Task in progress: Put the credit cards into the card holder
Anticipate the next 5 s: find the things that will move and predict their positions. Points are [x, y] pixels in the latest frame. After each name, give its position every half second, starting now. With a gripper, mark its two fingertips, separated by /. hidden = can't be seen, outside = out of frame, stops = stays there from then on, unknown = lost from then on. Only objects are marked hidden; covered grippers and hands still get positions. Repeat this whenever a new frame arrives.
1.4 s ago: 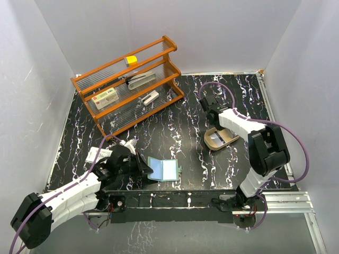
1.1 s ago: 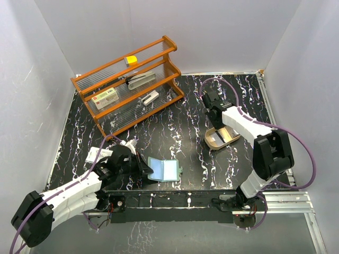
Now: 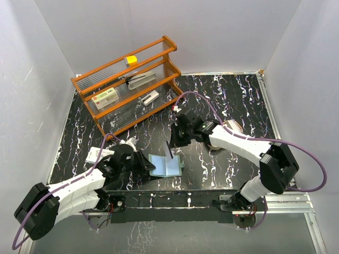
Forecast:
grey card with black stripe: [168, 150] [170, 156] [171, 162] [169, 165] [167, 165] stops
robot's left gripper: [153, 168]/[155, 167] [149, 169]/[152, 168] [146, 173]/[148, 172] [147, 173]/[147, 173] [147, 173]/[147, 173] [147, 173]/[148, 173] [148, 172]/[149, 172] stops
robot's right gripper: [169, 147]/[170, 146] [173, 161]/[174, 161] [175, 160]/[176, 160] [173, 160]/[174, 160] [169, 160]/[169, 160] [170, 165]/[171, 165] [170, 165]/[170, 165] [170, 165]/[171, 165] [170, 162]/[170, 162] [169, 161]/[170, 161] [167, 161]/[170, 162]

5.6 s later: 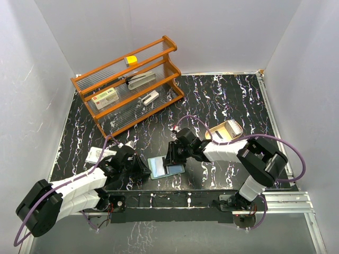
robot's left gripper: [150, 171]/[151, 171] [150, 172]/[150, 172] [150, 171]/[150, 171] [153, 170]/[153, 170] [150, 169]/[151, 169] [148, 167]/[156, 165] stops
robot's right gripper: [164, 164]/[167, 165] [161, 165]/[165, 165] [162, 162]/[169, 161] [175, 139]/[185, 135] [205, 132]/[217, 127] [225, 130]/[238, 125] [230, 131]/[242, 126] [233, 129]/[240, 126] [234, 128]/[238, 125] [234, 127]/[236, 126] [230, 127]/[232, 127]

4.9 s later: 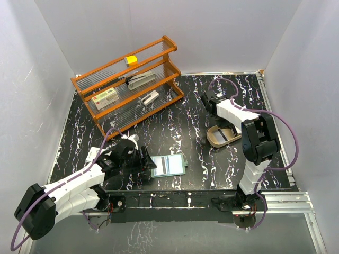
white printed credit card: hidden hidden hidden [197, 122] [179, 130] [173, 137] [170, 145] [165, 158] [164, 164] stops
robot's left gripper: [146, 169]/[156, 166] [145, 169]/[156, 166] [146, 170]/[156, 167] [152, 164]/[160, 159] [159, 147]/[163, 143] [168, 139]/[168, 138] [165, 143]/[166, 143] [162, 157]/[162, 156] [160, 162]/[161, 162] stops
robot's right gripper: [231, 127]/[232, 127] [230, 127]/[231, 126] [228, 124]/[229, 124] [205, 122]/[206, 122] [179, 133]/[179, 133] [177, 138]/[177, 138] [177, 141]/[180, 143] [184, 147]/[191, 149] [182, 161]/[190, 161] [184, 161]/[189, 161] [188, 162]/[190, 162]

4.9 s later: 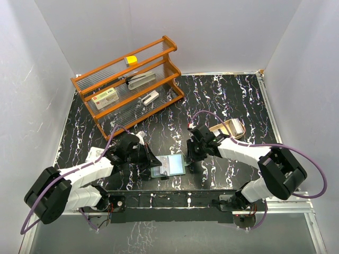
white printed credit card: [165, 166] [164, 167] [165, 166] [166, 166] [167, 165] [169, 165] [170, 165] [170, 165] [171, 165] [175, 165] [177, 164]
robot's left gripper: [161, 164]/[161, 164] [160, 165]/[161, 165] [160, 167]/[161, 167] [162, 164]/[162, 164] [162, 163]/[162, 163] [163, 162]/[164, 162] [166, 164]/[167, 163] [164, 163]/[168, 161] [164, 163]/[168, 161] [170, 164]/[173, 162] [165, 161]/[170, 159]

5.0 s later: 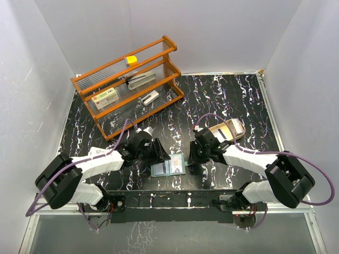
robot's left gripper: [164, 160]/[169, 158] [152, 158]/[158, 154] [152, 163]/[157, 158] [152, 162]/[158, 157] [151, 164]/[158, 159] [153, 164]/[159, 159] [154, 163]/[160, 158] [156, 162]/[162, 157] [159, 159]/[164, 153] [161, 161]/[166, 155] [164, 161]/[170, 155]
robot's right gripper: [188, 162]/[192, 162] [182, 158]/[186, 158] [168, 159]/[173, 159] [167, 163]/[170, 163] [166, 165]/[168, 165] [167, 165]/[168, 165] [167, 165]/[168, 165] [167, 165]/[168, 165] [164, 165]/[166, 165] [166, 164]/[168, 164] [169, 161]/[171, 161]

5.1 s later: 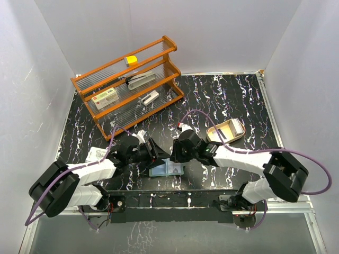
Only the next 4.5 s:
grey printed credit card: [234, 128] [234, 128] hidden hidden [234, 130] [234, 130] [234, 130] [232, 131] [226, 134] [226, 135]
robot's left gripper: [165, 162]/[170, 156] [166, 162]/[171, 157] [159, 160]/[169, 154] [151, 161]/[165, 157] [149, 161]/[163, 158] [150, 164]/[164, 161] [149, 165]/[162, 162] [148, 165]/[161, 162] [147, 167]/[160, 163] [147, 168]/[159, 164]
robot's right gripper: [171, 159]/[174, 158] [181, 150]/[186, 149] [192, 134]/[203, 132] [215, 125]/[227, 122] [226, 126]/[237, 122] [232, 128]/[242, 124] [235, 127]/[242, 124] [236, 124]/[243, 122] [234, 125]/[241, 123] [236, 129]/[243, 127]

